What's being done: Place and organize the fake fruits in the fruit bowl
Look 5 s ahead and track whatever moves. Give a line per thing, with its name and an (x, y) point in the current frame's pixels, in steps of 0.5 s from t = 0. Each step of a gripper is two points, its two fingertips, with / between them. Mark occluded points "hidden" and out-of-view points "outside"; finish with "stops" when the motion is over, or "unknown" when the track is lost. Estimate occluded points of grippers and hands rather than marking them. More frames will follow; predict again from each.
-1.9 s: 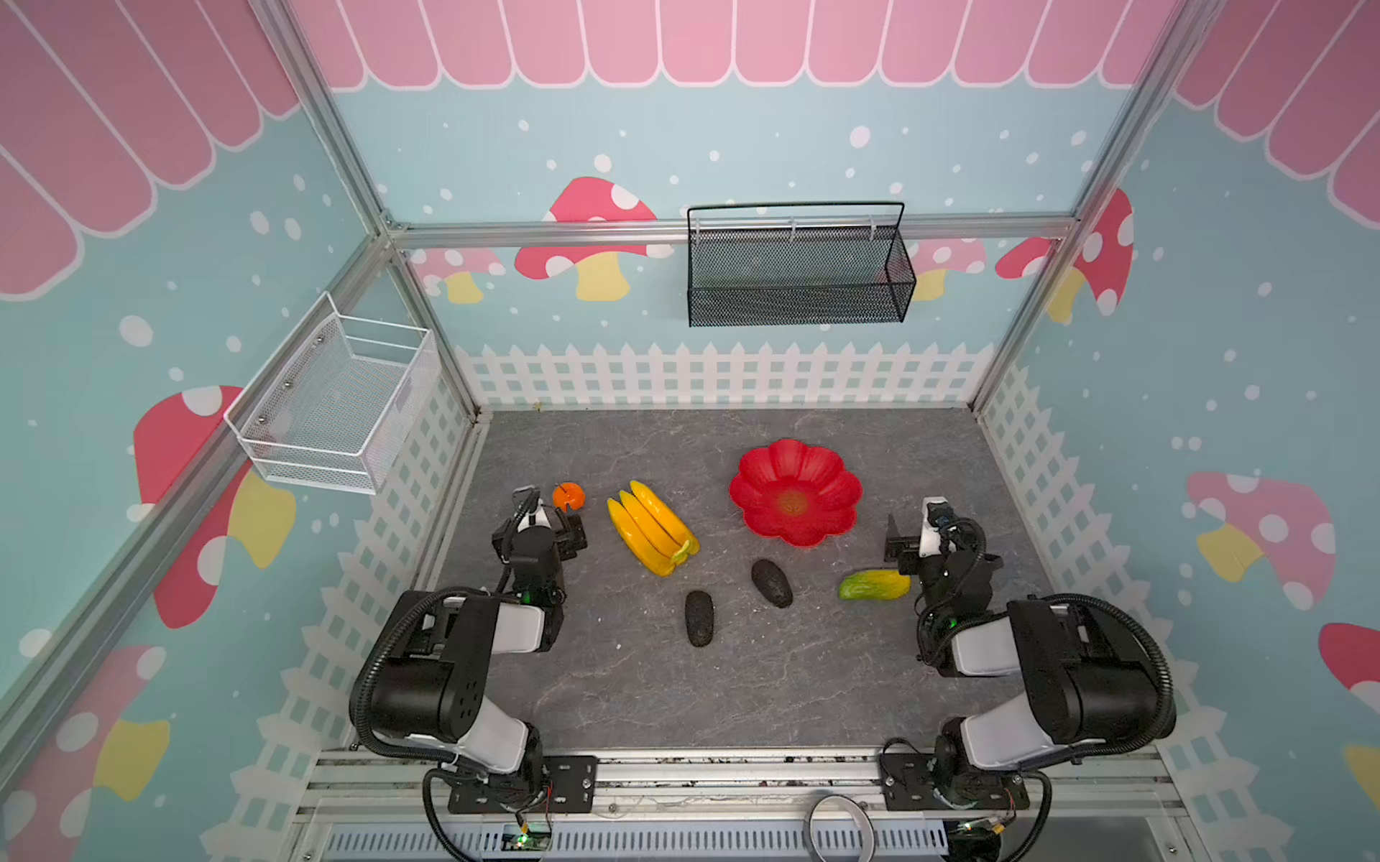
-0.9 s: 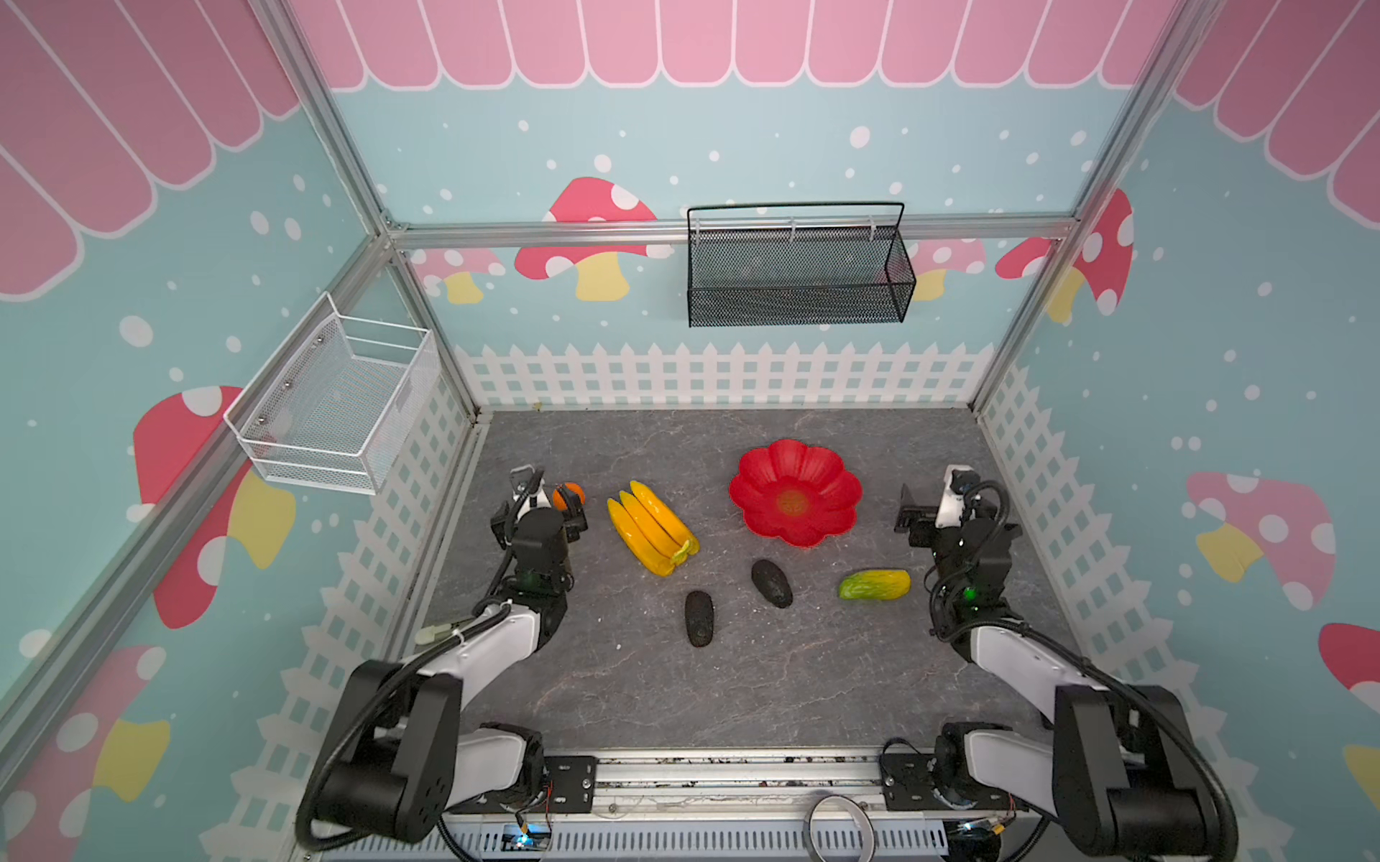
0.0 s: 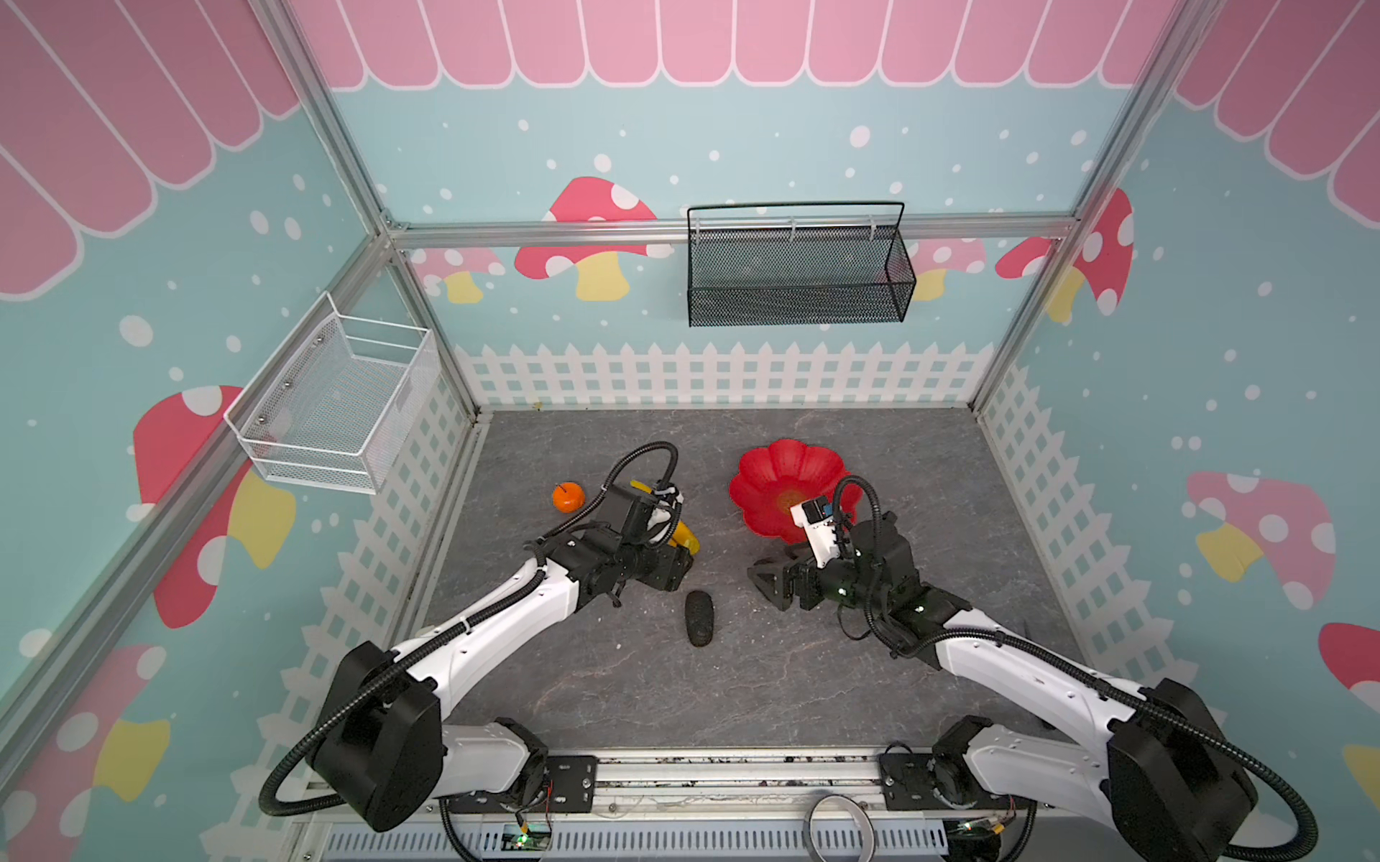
yellow banana bunch: (651, 528) (651, 528) (655, 519) (770, 464) (793, 483) stops
dark avocado: (770, 582) (770, 582) (770, 582) (770, 582) (770, 582) (770, 582) (770, 582) (770, 582) (771, 580) (766, 569) (742, 473)
robot's left gripper: (657, 548)/(691, 563) (674, 543)/(695, 552) (684, 534)/(688, 536) (790, 452)/(793, 454) (827, 488)/(830, 490) (828, 501)/(832, 503) (822, 490)/(848, 506) (653, 486)/(705, 490) (644, 580)/(689, 578) (647, 575)/(692, 571) (643, 565)/(688, 559)
robot's right gripper: (749, 571)/(783, 552) (750, 571)/(786, 552) (753, 570)/(789, 550) (821, 546)/(863, 546) (837, 552)/(879, 554) (839, 557)/(880, 559) (836, 561)/(878, 561) (776, 581)/(818, 566) (755, 578)/(790, 564) (758, 577)/(778, 569) (732, 472)/(752, 465)

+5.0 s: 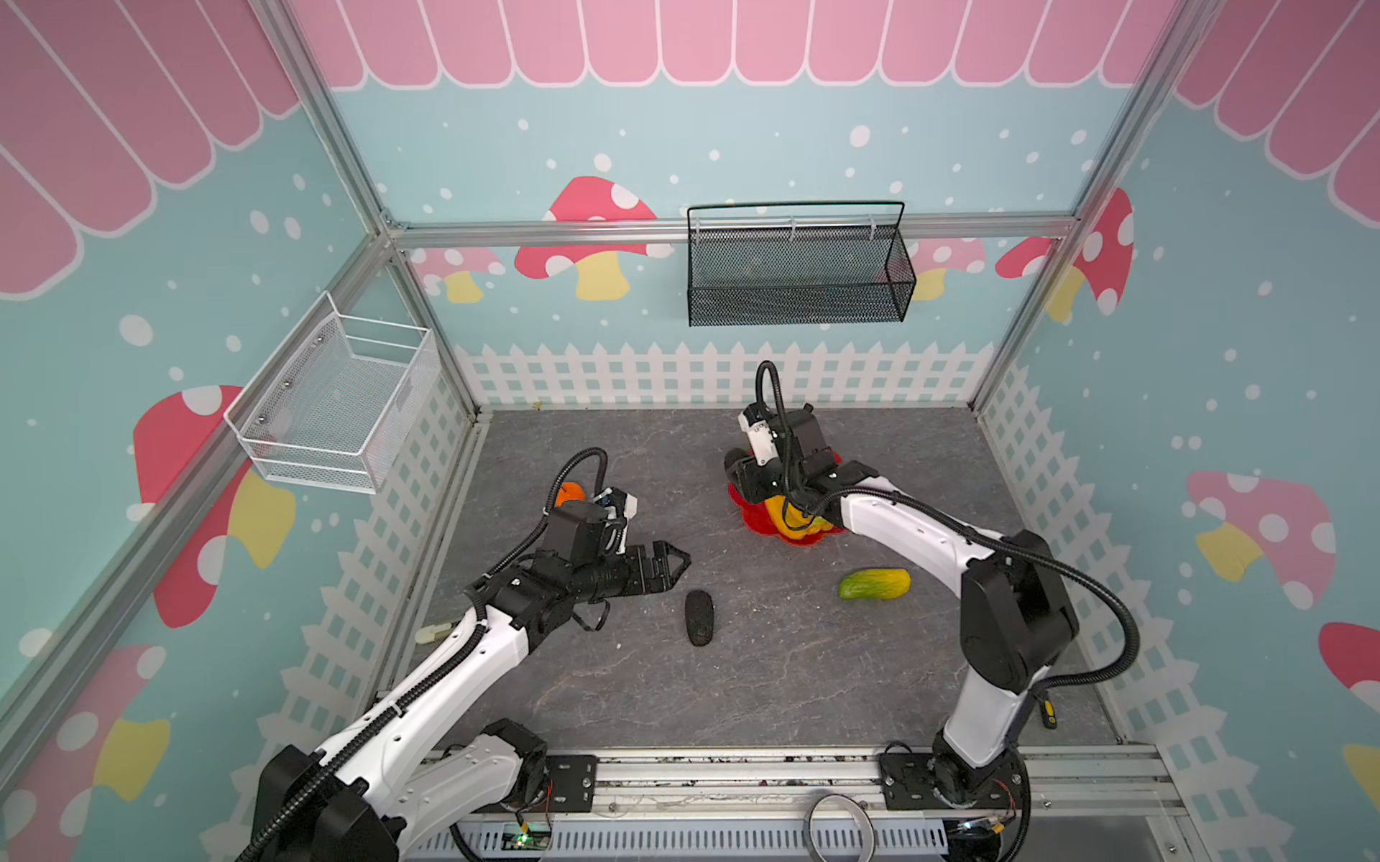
dark avocado: (742, 472) (753, 489) (755, 491) (763, 498) (765, 500) stops
dark avocado: (699, 618) (699, 618) (699, 618) (699, 618) (699, 618) (699, 618) (704, 559) (756, 465) (768, 459) (770, 465) (771, 471)
robot's left gripper: (643, 567)/(688, 561) (641, 561)/(686, 554) (641, 562)/(686, 556) (638, 564)/(683, 558) (623, 605)/(670, 596) (618, 615)/(664, 606) (620, 608)/(667, 598) (650, 556)/(695, 546) (663, 544)/(707, 535) (665, 540)/(709, 533) (734, 563)/(777, 588)
robot's right gripper: (730, 473)/(752, 466) (736, 488)/(757, 482) (739, 489)/(761, 483) (739, 492)/(774, 480) (700, 592)/(736, 573) (684, 619)/(715, 602) (690, 573)/(711, 564) (746, 448)/(767, 444) (762, 458)/(786, 453) (761, 459)/(799, 451) (866, 527)/(917, 539)

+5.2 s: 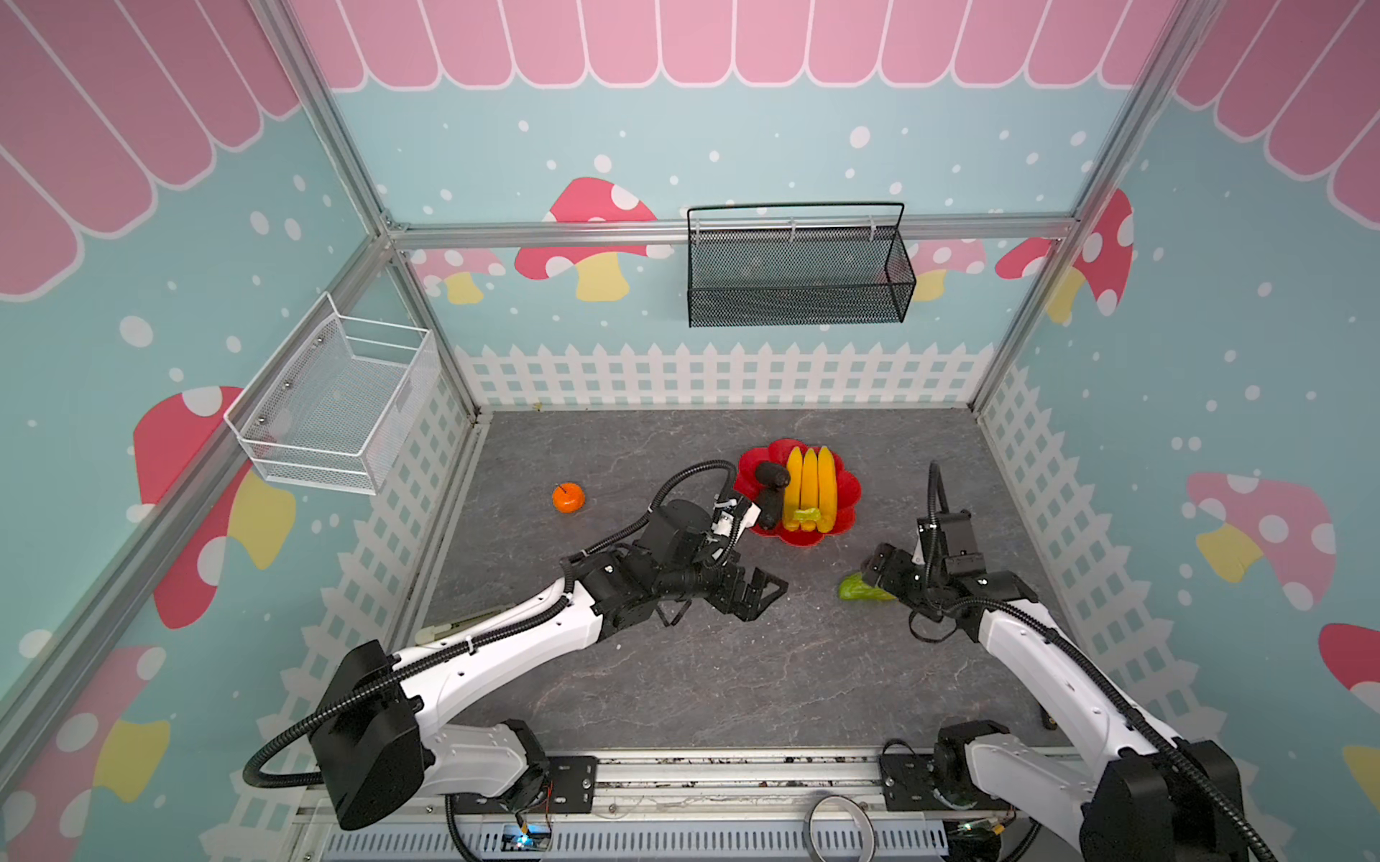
green-yellow mango: (873, 584) (873, 584) (873, 584) (878, 586) (870, 490) (851, 479) (844, 487) stops
robot's left gripper: (742, 559)/(785, 588) (729, 568)/(772, 598) (727, 568)/(771, 597) (724, 569)/(768, 597) (723, 568)/(768, 593) (717, 563)/(764, 588) (714, 561)/(762, 585) (708, 558)/(756, 581) (582, 519)/(635, 511) (552, 495)/(600, 481) (546, 495)/(587, 481)
robot's right gripper: (864, 565)/(907, 591) (866, 566)/(898, 612) (867, 569)/(892, 611) (873, 575)/(889, 598) (860, 467)/(883, 477) (839, 476)/(862, 481) (828, 485)/(852, 492) (821, 478)/(862, 489) (777, 460)/(826, 455) (682, 575)/(720, 546) (676, 578)/(714, 550)

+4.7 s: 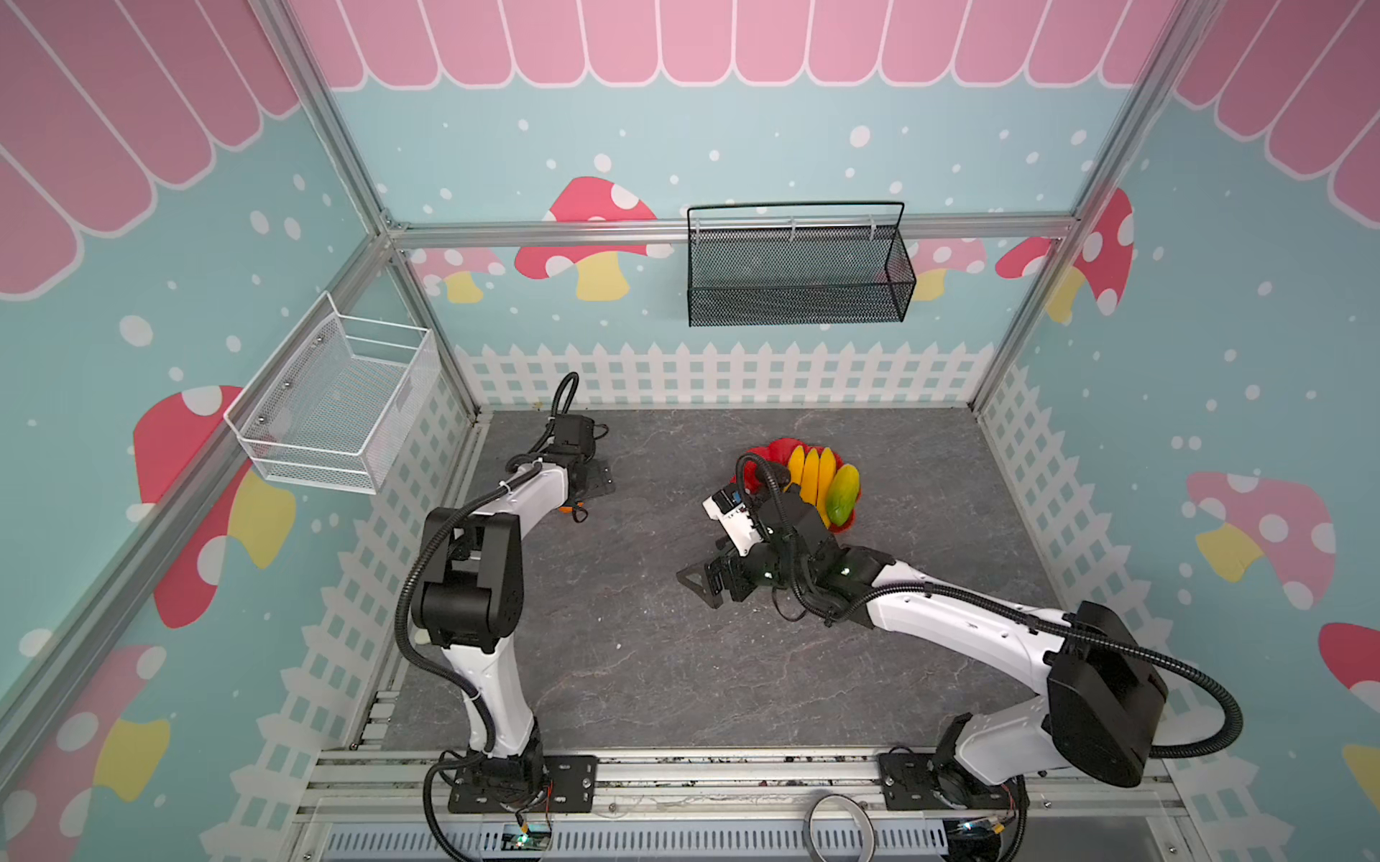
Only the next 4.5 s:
small orange: (567, 498) (576, 497) (598, 488) (708, 476) (745, 481) stops
robot's left gripper: (552, 494)/(599, 480) (553, 499)/(586, 487) (581, 493)/(601, 485) (716, 472)/(738, 471) (744, 479)/(766, 480) (734, 481)/(769, 485) (687, 458)/(739, 462) (515, 554)/(571, 539) (513, 528)/(566, 516) (515, 518)/(569, 506)
robot's right gripper: (679, 576)/(716, 547) (672, 573)/(710, 545) (718, 550)/(758, 530) (767, 542)/(809, 532) (772, 545)/(814, 536) (776, 544)/(819, 537) (824, 515)/(868, 520) (915, 547)/(969, 563) (896, 530)/(951, 530) (895, 520)/(950, 519)

